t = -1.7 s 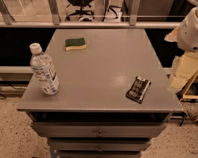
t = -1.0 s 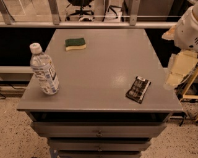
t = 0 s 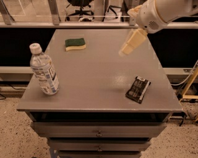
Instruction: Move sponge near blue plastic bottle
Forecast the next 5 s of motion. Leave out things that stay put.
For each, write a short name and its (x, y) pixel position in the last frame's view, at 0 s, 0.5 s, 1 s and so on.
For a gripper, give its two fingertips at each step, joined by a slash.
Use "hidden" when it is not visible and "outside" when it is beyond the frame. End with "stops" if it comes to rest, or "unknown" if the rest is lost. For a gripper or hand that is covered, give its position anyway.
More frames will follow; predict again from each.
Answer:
robot gripper with yellow fingers: (122, 54)/(129, 12) (104, 46)/(115, 10) (96, 43)/(108, 11) (92, 44)/(105, 14) (89, 44)/(102, 16) (84, 48)/(98, 24) (79, 52)/(94, 31) (77, 51)/(92, 33) (76, 49)/(87, 36) (75, 47)/(83, 37) (75, 47)/(82, 38)

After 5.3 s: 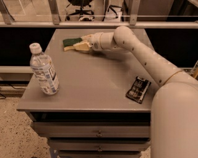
green and yellow sponge: (73, 44) (74, 38) (76, 32) (81, 37) (81, 42) (84, 47) (82, 55) (78, 62) (77, 65) (78, 68) (79, 76)
robot gripper with yellow fingers: (74, 47)/(82, 38) (75, 41)/(82, 31) (78, 34)/(87, 25) (83, 40)/(91, 30) (82, 44)/(90, 34) (86, 49)/(94, 37) (85, 57)/(91, 45) (82, 64)/(86, 50) (81, 67)/(85, 53) (82, 70)/(85, 56) (83, 78)/(87, 64)

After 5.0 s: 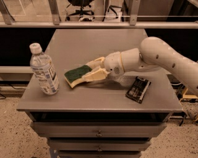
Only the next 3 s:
robot gripper with yellow fingers: (83, 78)/(87, 64) (82, 78)/(86, 64) (82, 78)/(85, 64) (82, 81)/(86, 62) (85, 86)/(91, 56) (88, 74)/(93, 45) (93, 59)/(97, 30)

